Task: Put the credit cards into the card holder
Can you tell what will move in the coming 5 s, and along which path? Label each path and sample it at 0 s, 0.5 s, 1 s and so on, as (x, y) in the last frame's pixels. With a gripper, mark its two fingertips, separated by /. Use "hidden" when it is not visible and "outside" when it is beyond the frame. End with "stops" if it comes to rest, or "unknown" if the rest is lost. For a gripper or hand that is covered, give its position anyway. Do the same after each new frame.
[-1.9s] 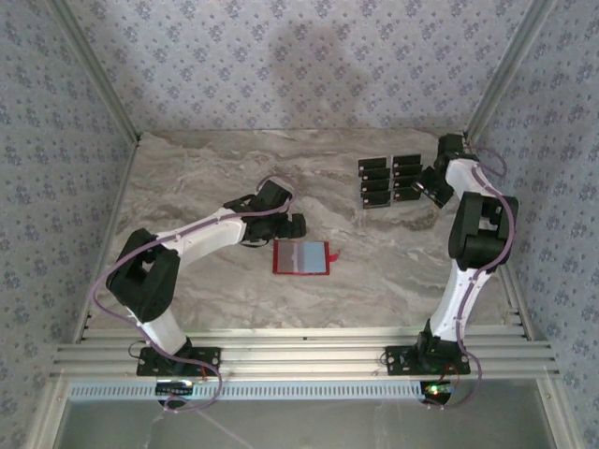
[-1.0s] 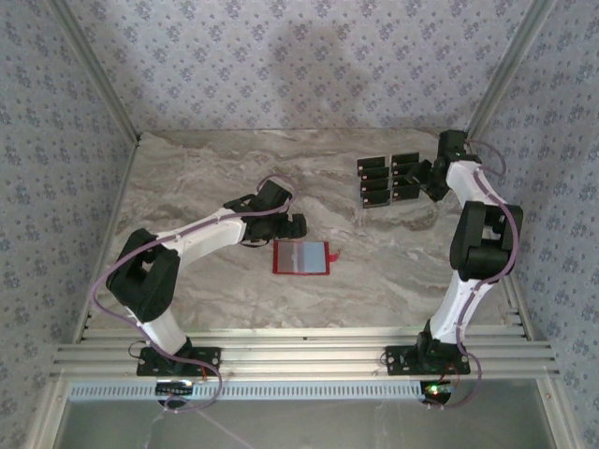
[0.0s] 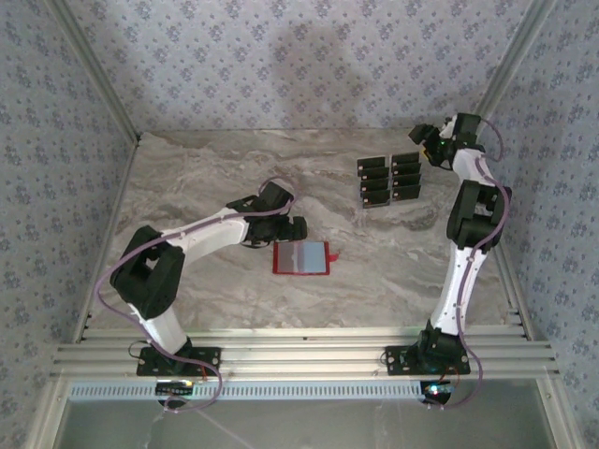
clear rack of black cards: (389, 181) (386, 182) (382, 186) (369, 197) (363, 202) stops
black credit card: (406, 193) (403, 194) (398, 200) (381, 217) (373, 224) stops
black credit card: (376, 198) (373, 199) (366, 202) (349, 210) (342, 213) stops
robot's left gripper: (269, 236)/(300, 232) (270, 238)/(301, 233) (270, 238)/(300, 233) (267, 241)/(298, 236) (266, 238)/(297, 233) (245, 229)/(275, 220) stops
robot's right gripper: (411, 135)/(421, 150) (404, 141)/(411, 156) (402, 153)/(407, 168) (394, 170)/(400, 185) (399, 169)/(409, 184) (356, 186)/(372, 186) (361, 211)/(371, 207) (366, 217)/(374, 212) (368, 219)/(375, 215) stops

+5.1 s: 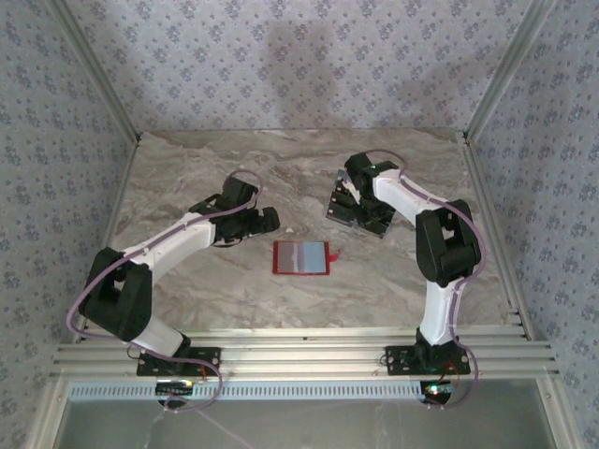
clear rack of black cards: (363, 202) (375, 200) stops
black credit card: (373, 225) (372, 218) (372, 215) (369, 214) (355, 221) (338, 230) (321, 239) (313, 245) (307, 250) (304, 250) (303, 252)
black credit card: (342, 213) (353, 202) stops
robot's left gripper: (242, 231)/(272, 222) (242, 231)/(272, 222) (242, 231)/(272, 222) (242, 231)/(272, 222) (242, 231)/(272, 222) (240, 237)/(272, 233) (245, 247)/(278, 250) (246, 250)/(278, 255) stops
robot's right gripper: (371, 221)/(375, 218) (377, 219)/(377, 218) (376, 220)/(378, 219) (375, 219)/(376, 219) (371, 207)/(371, 207) (338, 204)/(339, 204) (326, 238)/(327, 238) (316, 245)/(317, 245) (314, 250)/(314, 250) stops

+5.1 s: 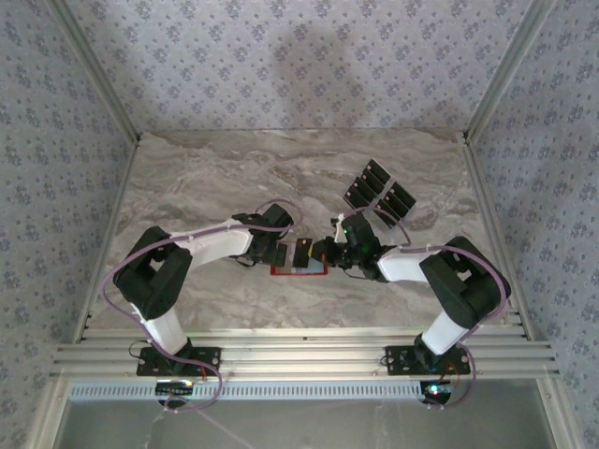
black credit card: (302, 253) (301, 255) (300, 260) (299, 261) (295, 260) (290, 259) (296, 259) (300, 258) (300, 258) (298, 258) (294, 258)
robot's right gripper: (310, 253)/(310, 253) (310, 255)/(310, 255) (309, 261)/(309, 262) (308, 262)/(308, 262) (303, 259)/(303, 259) (293, 255)/(301, 258) (302, 255)/(313, 259) (312, 249)/(317, 250) (312, 254)/(313, 254) (311, 256)/(311, 256) (304, 256)/(304, 256)

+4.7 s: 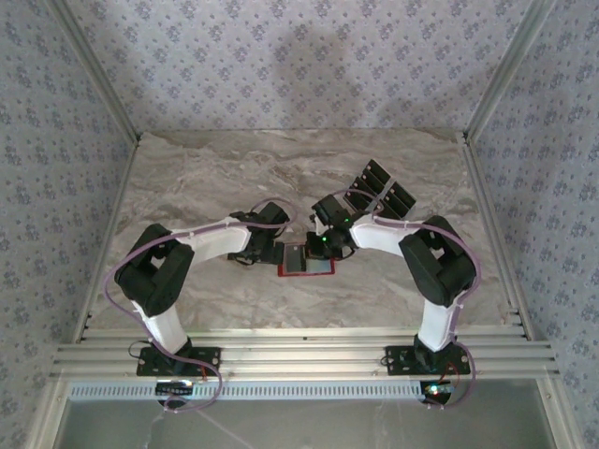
robot's left gripper: (241, 254)/(273, 257) (241, 254)/(273, 257) (240, 254)/(272, 256) (234, 249)/(266, 249) (235, 252)/(267, 252) (236, 254)/(268, 254) (236, 250)/(268, 248) (241, 251)/(273, 247) (250, 253)/(281, 250) (259, 261)/(290, 262) (269, 262)/(300, 264)
robot's right gripper: (308, 256)/(308, 256) (301, 256)/(302, 256) (303, 255)/(306, 255) (308, 257)/(309, 257) (302, 260)/(302, 260) (297, 258)/(298, 258) (305, 242)/(319, 244) (307, 251)/(320, 252) (299, 253)/(312, 254) stops

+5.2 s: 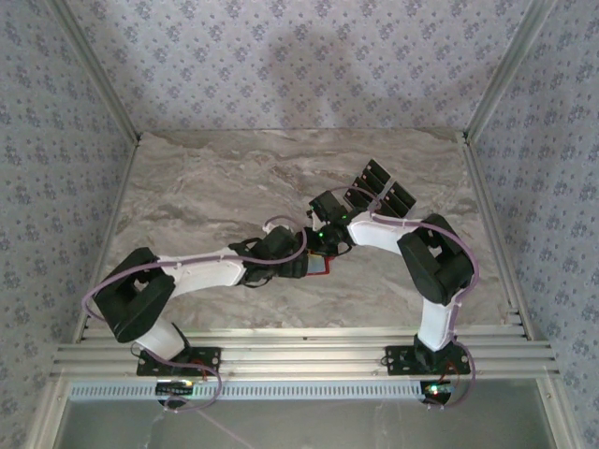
robot's left gripper: (269, 260)/(300, 263) (267, 263)/(298, 265) (267, 263)/(298, 264) (267, 263)/(298, 264) (267, 263)/(298, 264) (251, 254)/(284, 253) (225, 263)/(258, 258) (223, 264)/(255, 257) (228, 253)/(260, 246) (235, 243)/(266, 234) (236, 243)/(268, 235)
robot's right gripper: (296, 251)/(310, 253) (296, 250)/(310, 253) (303, 248)/(317, 251) (303, 250)/(317, 254) (300, 250)/(314, 254) (289, 244)/(303, 248) (265, 248)/(280, 250) (260, 248)/(276, 249) (314, 204)/(330, 206) (341, 194)/(355, 190) (349, 197)/(360, 192)

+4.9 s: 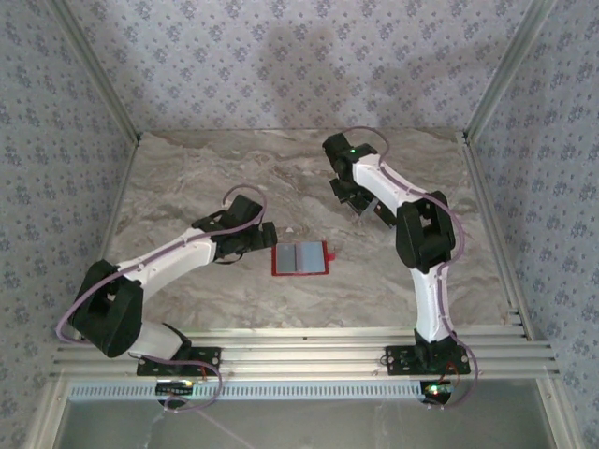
black credit card: (356, 200) (356, 200) (355, 200) (356, 200) (354, 199) (349, 193) (345, 193) (328, 214) (307, 244) (306, 254) (308, 256)
robot's left gripper: (236, 243)/(268, 235) (237, 243)/(269, 235) (238, 242)/(269, 235) (238, 243)/(270, 235) (239, 241)/(270, 233) (239, 242)/(270, 234) (239, 242)/(270, 235) (239, 251)/(272, 249) (243, 254)/(276, 255) stops
robot's right gripper: (348, 196)/(360, 191) (352, 200)/(363, 195) (352, 201)/(360, 198) (355, 198)/(360, 196) (357, 200)/(359, 198) (357, 199)/(357, 199) (354, 189)/(354, 189) (339, 201)/(340, 201) (307, 243)/(307, 243) (311, 257)/(312, 257) (313, 258)/(314, 258)

